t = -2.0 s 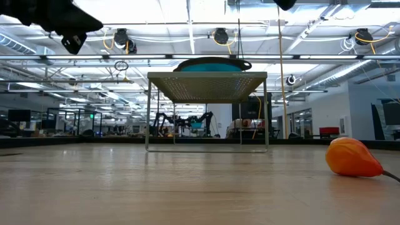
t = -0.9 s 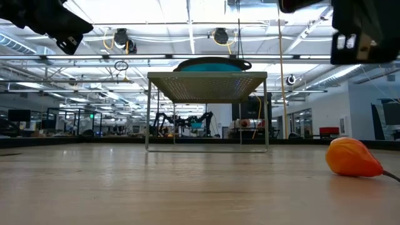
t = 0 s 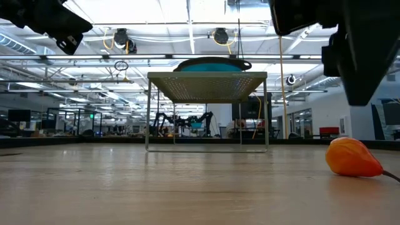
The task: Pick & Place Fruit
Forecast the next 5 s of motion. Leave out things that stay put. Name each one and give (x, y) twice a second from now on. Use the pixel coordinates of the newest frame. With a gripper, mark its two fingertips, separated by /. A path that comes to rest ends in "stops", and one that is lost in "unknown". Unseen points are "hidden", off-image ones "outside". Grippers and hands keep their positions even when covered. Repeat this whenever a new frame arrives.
orange-red pear: (354, 157) (354, 157) (354, 157) (354, 157) (354, 157) (355, 157) (390, 157) (392, 156) (394, 157) (397, 157) (388, 156)
robot's right gripper: (351, 111)/(347, 126) (355, 115)/(345, 130) (341, 115)/(331, 129) (335, 137)/(329, 147) (325, 154)/(323, 160) (328, 154)/(326, 161) (334, 177)/(331, 177) (342, 167)/(327, 167) (381, 135)/(339, 144) (395, 146)/(345, 147) outside/(352, 167)

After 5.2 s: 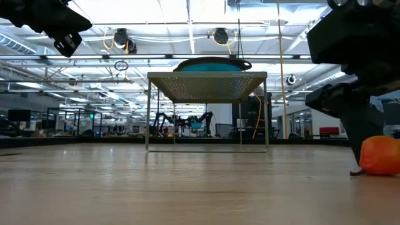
orange-red pear: (381, 156) (380, 156) (381, 147) (372, 113) (327, 4) hidden hidden hidden hidden hidden (218, 23)
robot's left gripper: (91, 26)/(90, 24) (91, 26)/(90, 24) (91, 26)/(90, 24) (91, 25)/(90, 24) (91, 25)/(90, 24) (91, 25)/(90, 24) (91, 25)/(90, 24) (91, 25)/(90, 24) (96, 29)/(95, 27) (102, 35)/(102, 34) (104, 38)/(104, 36)
robot's right gripper: outside/(354, 173) (380, 173)/(337, 167) (372, 186)/(339, 179) (366, 162)/(343, 162) (308, 14)/(294, 38) outside outside outside outside outside (214, 22)/(217, 20)

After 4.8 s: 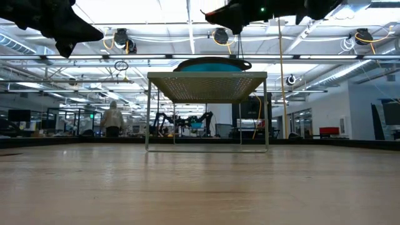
orange-red pear: (216, 16) (221, 32) (224, 39) (222, 54) hidden hidden hidden hidden hidden hidden hidden
robot's right gripper: (210, 18)/(212, 13) (219, 28)/(222, 29) (221, 32)/(225, 34) (223, 46)/(225, 49) (219, 56)/(221, 59) (219, 56)/(222, 60) (218, 55)/(222, 61) (223, 37)/(224, 39) (240, 31)/(240, 31) (266, 20)/(266, 20) (289, 37)/(289, 37)

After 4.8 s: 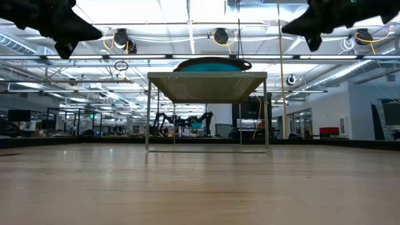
robot's left gripper: (102, 36)/(102, 34) (102, 36)/(102, 34) (113, 48)/(113, 47) (111, 46)/(111, 46) (54, 38)/(54, 38) outside outside outside outside outside outside
robot's right gripper: (282, 26)/(282, 26) (295, 49)/(295, 49) (302, 56)/(302, 56) (300, 60)/(300, 60) stops

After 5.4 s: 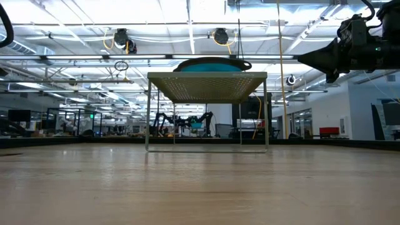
knife with cream handle: (4, 155) (7, 155) (9, 144) (21, 93) (56, 38) (93, 9) (102, 1) hidden hidden hidden hidden
robot's left gripper: outside outside outside outside (41, 43)/(47, 36) (91, 11)/(94, 3) (100, 1)/outside outside outside outside outside

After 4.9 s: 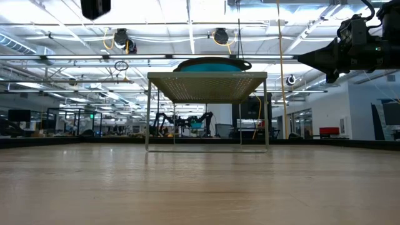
knife with cream handle: hidden (161, 14) (166, 12) (185, 16) (202, 32) (203, 42) (201, 50) (203, 61) (208, 63) (212, 64) hidden
robot's left gripper: outside (148, 25)/(149, 17) (158, 26)/(159, 19) (168, 33)/(170, 29) (177, 52)/(178, 51) (177, 62)/(176, 61) (172, 65)/(172, 65) (168, 72)/(167, 72) (172, 75)/(171, 75) (175, 77)/(174, 77) (172, 80)/(171, 80)
robot's right gripper: (300, 59)/(300, 59) (300, 59)/(300, 59) (300, 60)/(300, 60) (300, 60)/(300, 60) (300, 63)/(300, 63) (300, 67)/(300, 67) (300, 67)/(300, 67) (300, 68)/(300, 68) stops

